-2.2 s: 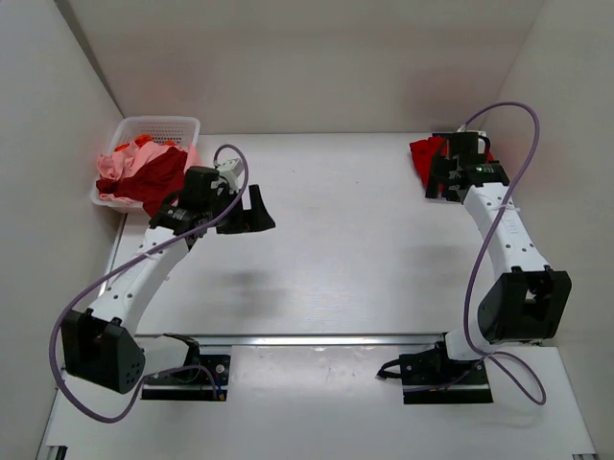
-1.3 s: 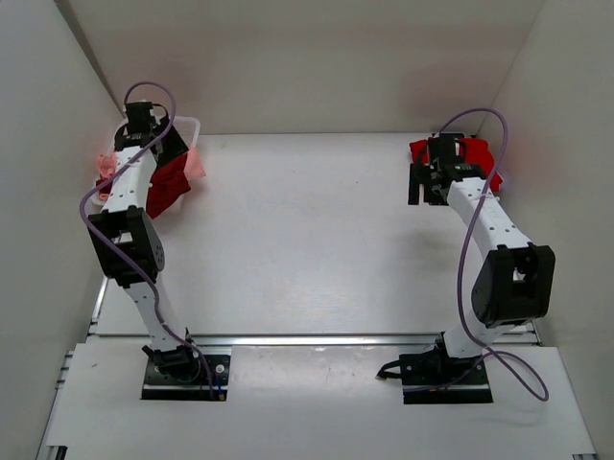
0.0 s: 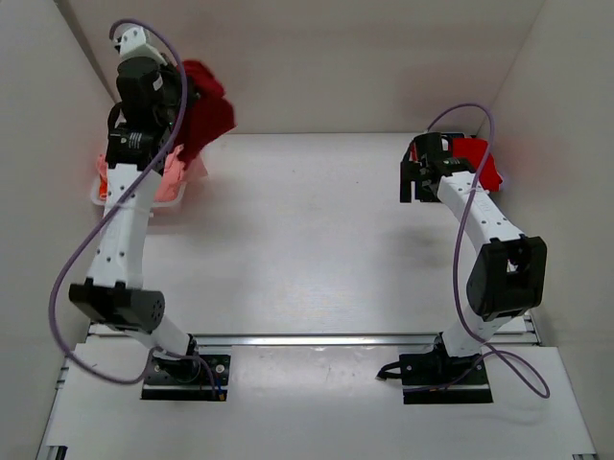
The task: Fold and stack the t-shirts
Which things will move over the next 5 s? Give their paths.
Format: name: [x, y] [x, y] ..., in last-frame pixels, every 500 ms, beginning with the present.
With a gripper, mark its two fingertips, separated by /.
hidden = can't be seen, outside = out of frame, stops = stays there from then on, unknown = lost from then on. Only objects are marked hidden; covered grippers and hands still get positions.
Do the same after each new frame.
dark red t-shirt: [196, 112] [265, 203] [285, 247] [285, 247] [291, 222] [307, 190] [333, 182] [351, 205] [311, 220] stops
robot's left gripper: [187, 78]/[187, 78] [246, 155]/[250, 154] [253, 247]/[266, 243] [256, 303]/[273, 299] [265, 245]/[265, 245] [195, 125]/[195, 125] [168, 116]/[168, 116] [204, 157]/[204, 157] [198, 174]/[214, 164] [204, 253]/[224, 246] [206, 284]/[227, 277]
robot's right gripper: [413, 199]/[447, 199] [426, 190]/[461, 195] [363, 231]/[382, 231] [340, 264]/[358, 262] [357, 241]/[357, 241] [453, 144]/[453, 144] [523, 133]/[523, 133] [462, 71]/[462, 71] [394, 105]/[420, 102] [398, 228]/[416, 232] [379, 262]/[401, 271]

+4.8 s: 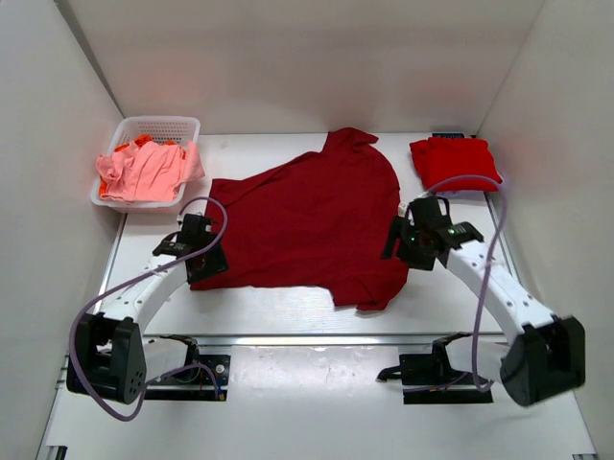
dark red t-shirt: [312, 220] [312, 220] [313, 220] [314, 220] [318, 201] [337, 189] [310, 223] [337, 98] [323, 202] [324, 227] [345, 196]
robot's left gripper: [202, 277]/[224, 270] [222, 281]/[222, 281] [225, 279]/[225, 279] [226, 280]/[226, 280] [195, 191]/[195, 191] [169, 110]/[169, 110] [208, 122]/[208, 122] [187, 62]/[187, 62] [222, 219]/[222, 219] [221, 260]/[221, 260] [195, 125]/[195, 125]
robot's right gripper: [383, 257]/[405, 263] [365, 285]/[387, 293] [373, 303]/[389, 310] [388, 297]/[388, 297] [405, 238]/[405, 238] [504, 124]/[504, 124] [413, 111]/[413, 111] [474, 59]/[474, 59] [413, 223]/[413, 223] [412, 253]/[412, 253] [478, 144]/[478, 144]

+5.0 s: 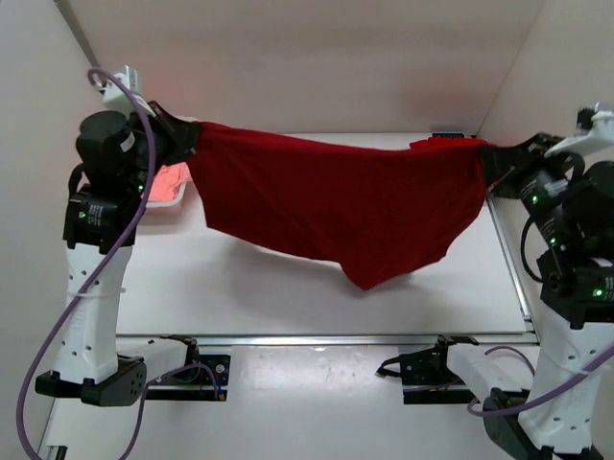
dark red t-shirt: [345, 196] [334, 200] [323, 184] [318, 157] [302, 163] [316, 200] [314, 160] [318, 137] [320, 194] [321, 229] [317, 198]
robot's left gripper: [195, 125]/[195, 125] [221, 148]/[221, 148] [214, 91]/[214, 91] [207, 113]/[207, 113] [148, 43]/[148, 43] [198, 109]/[198, 109] [219, 87]/[219, 87] [212, 112]/[212, 112] [226, 222]/[226, 222] [221, 263]/[221, 263] [224, 106]/[224, 106]
robot's right gripper: [478, 144]/[478, 144] [412, 127]/[412, 127] [400, 84]/[400, 84] [411, 95]/[411, 95] [437, 60]/[437, 60] [430, 61]/[430, 61] [410, 56]/[410, 56] [432, 82]/[432, 82] [442, 216]/[442, 216] [423, 261]/[423, 261] [417, 98]/[417, 98]

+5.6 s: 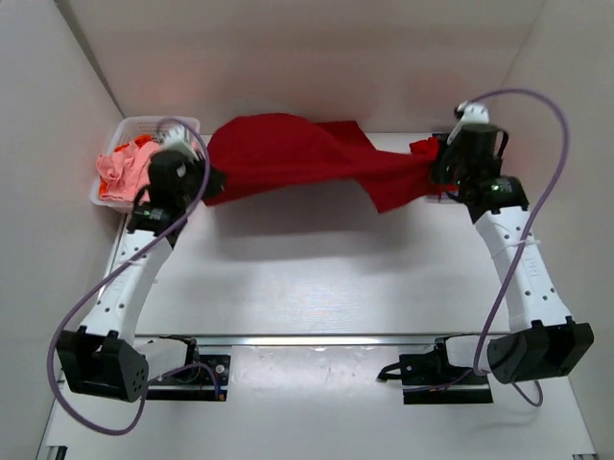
dark red t-shirt: [312, 160] [320, 214] [322, 223] [322, 220] [321, 216] stops
robot's left gripper: [223, 175]/[223, 175] [222, 266]/[222, 266] [224, 272]/[224, 272] [227, 243]/[227, 243] [230, 238]/[230, 238] [214, 234]/[229, 228] [212, 242]/[229, 238] [222, 241]/[238, 239] [229, 249]/[229, 249] [223, 238]/[223, 238] [213, 246]/[213, 246]
robot's right gripper: [433, 166]/[433, 166] [424, 269]/[424, 269] [417, 268]/[417, 268] [413, 243]/[413, 243] [410, 233]/[410, 233] [405, 224]/[405, 224] [400, 221]/[400, 221] [400, 220]/[400, 220] [401, 220]/[401, 220] [400, 222]/[400, 222] [407, 231]/[407, 231]

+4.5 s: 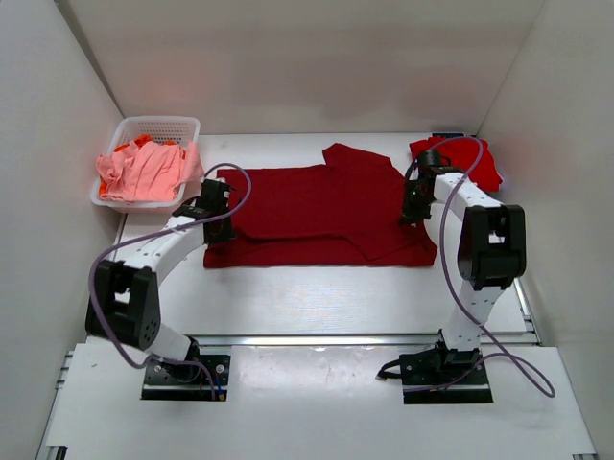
dark red t-shirt: [321, 214] [321, 214] [321, 216] [321, 217] [321, 217] [320, 216] [320, 216] [320, 217] [318, 244] stops
robot's left gripper: [223, 238]/[223, 238] [213, 246]/[213, 246] [204, 258]/[204, 258] [202, 261]/[202, 261] [207, 254]/[207, 254] [202, 243]/[218, 239] [224, 239]/[236, 237] [230, 248]/[242, 246] [225, 275]/[235, 274] [216, 215]/[233, 211] [208, 203]/[227, 199]
robot's right gripper: [400, 222]/[400, 222] [407, 231]/[407, 231] [417, 245]/[417, 245] [414, 247]/[414, 247] [408, 231]/[408, 231] [402, 219]/[408, 220] [396, 209]/[399, 209] [383, 242]/[383, 242] [383, 273]/[383, 273] [386, 231]/[388, 231] [381, 218]/[385, 218]

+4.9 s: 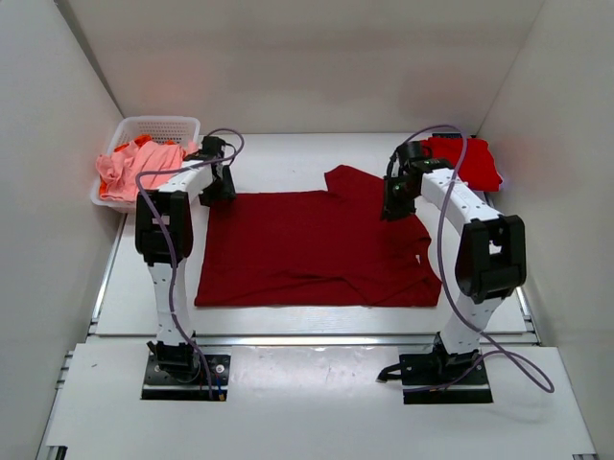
dark red t-shirt: [319, 246] [319, 246] [313, 243] [313, 242] [313, 242] [314, 245] [313, 255] [309, 255] [310, 258] [311, 261] [312, 263]
robot's left gripper: [210, 205]/[229, 202] [205, 203]/[223, 199] [216, 197]/[216, 196] [218, 197]/[218, 197] [218, 197]/[218, 197] [217, 214]/[217, 214] [215, 220]/[215, 220] [212, 197]/[212, 197] [212, 198]/[213, 197] [207, 218]/[211, 217] [206, 224]/[210, 224]
robot's right gripper: [382, 218]/[385, 218] [378, 207]/[381, 208] [385, 175]/[392, 176] [382, 177]/[392, 180] [373, 176]/[373, 176] [380, 190]/[380, 190] [392, 219]/[392, 219] [393, 226]/[393, 226] [394, 229]/[394, 229] [396, 239]/[396, 239] [398, 247]/[398, 247]

